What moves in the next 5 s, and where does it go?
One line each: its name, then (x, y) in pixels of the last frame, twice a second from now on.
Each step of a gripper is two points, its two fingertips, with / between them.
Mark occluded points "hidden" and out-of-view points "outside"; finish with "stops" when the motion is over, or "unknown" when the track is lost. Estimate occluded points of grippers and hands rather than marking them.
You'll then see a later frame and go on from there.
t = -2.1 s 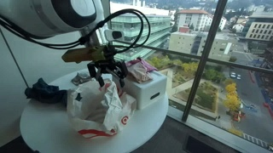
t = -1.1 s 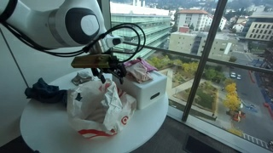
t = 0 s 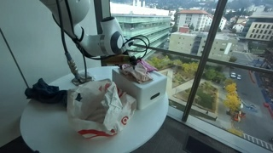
peach cloth: (139, 72) (140, 73) (141, 73) (140, 67) (138, 59) (129, 57) (114, 60) (99, 63) (85, 77) (73, 100) (89, 97)
magenta cloth: (143, 65) (144, 66) (144, 66) (145, 65) (147, 65) (151, 69) (157, 78) (164, 86) hidden hidden hidden
gripper: (134, 69)/(122, 69) (142, 70)/(131, 70) (144, 72)/(134, 72) (140, 71)/(136, 71) (138, 59)/(137, 59) (135, 36)/(133, 37) (127, 25)/(125, 25) (103, 40)/(101, 40) (91, 68)/(88, 67) (78, 86)/(75, 86) (93, 84)/(91, 85)

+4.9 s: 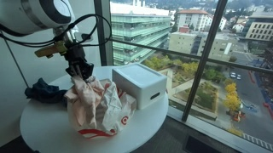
peach cloth: (85, 100) (97, 90) (95, 90) (91, 94) (93, 98) (95, 101) (99, 107) (98, 109) stops
gripper: (88, 87)/(86, 87) (99, 78)/(98, 79) (95, 78)/(93, 79) (91, 81)/(89, 81) (86, 94)/(84, 94) (98, 91)/(96, 91) (106, 99)/(104, 98) (105, 105)/(103, 104) (109, 102)/(101, 100) (110, 86)/(95, 85) (91, 75)/(75, 74)

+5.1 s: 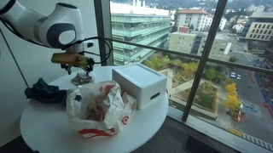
dark blue cloth: (50, 93) (50, 93) (50, 93) (50, 93) (50, 93) (50, 93) (50, 93) (50, 93) (52, 94) (57, 94) (67, 90)
gripper: (88, 75)/(72, 74) (72, 81)/(54, 83) (69, 91)/(53, 97) (68, 98)/(55, 107) (74, 97)/(63, 107) (76, 95)/(65, 105) (74, 101)/(67, 108) (72, 102)/(71, 103) (83, 98)/(83, 98) (81, 89)/(80, 89) (86, 76)/(85, 76)

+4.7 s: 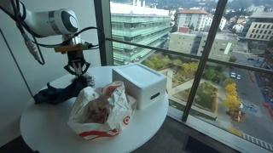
dark blue cloth: (61, 92) (72, 87) (84, 81) (79, 84) (73, 88) (69, 95) (69, 100) stops
gripper: (83, 81)/(81, 82) (88, 71)/(87, 71) (94, 57)/(93, 58) (83, 59)/(82, 59) (72, 69)/(71, 69) (65, 79)/(64, 79) (62, 91)/(60, 92) (69, 92)/(59, 96) (72, 95)/(57, 103) (73, 98)/(60, 107) (72, 101)/(59, 110)

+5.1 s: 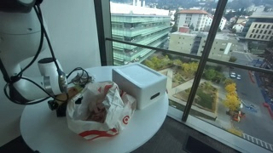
dark blue cloth: (69, 102) (69, 102) (66, 101) (65, 93) (72, 69) (79, 46) (89, 38) (100, 45) (112, 51) (108, 67) (106, 77)
gripper: (71, 101)/(59, 110) (71, 103)/(61, 111) (68, 105)/(65, 107) (54, 93)/(52, 94) (59, 65)/(57, 65) (73, 35)/(71, 36) (90, 9)/(89, 10) (109, 11)/(107, 13) (113, 31)/(112, 33) (106, 53)/(104, 54) (105, 66)/(103, 67)

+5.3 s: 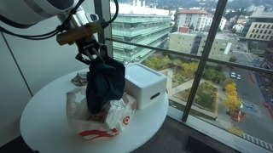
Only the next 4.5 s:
dark blue cloth: (105, 83) (96, 85) (88, 98) (91, 91) (92, 90) (94, 85) (93, 90) (93, 98) (94, 103) (92, 107)
gripper: (103, 69)/(100, 70) (95, 69)/(93, 70) (88, 81)/(85, 82) (90, 75)/(88, 76) (91, 77)/(89, 78) (94, 70)/(91, 71) (90, 78)/(88, 79) (94, 87)/(91, 89) (92, 95)/(90, 96) (90, 101)/(88, 102)

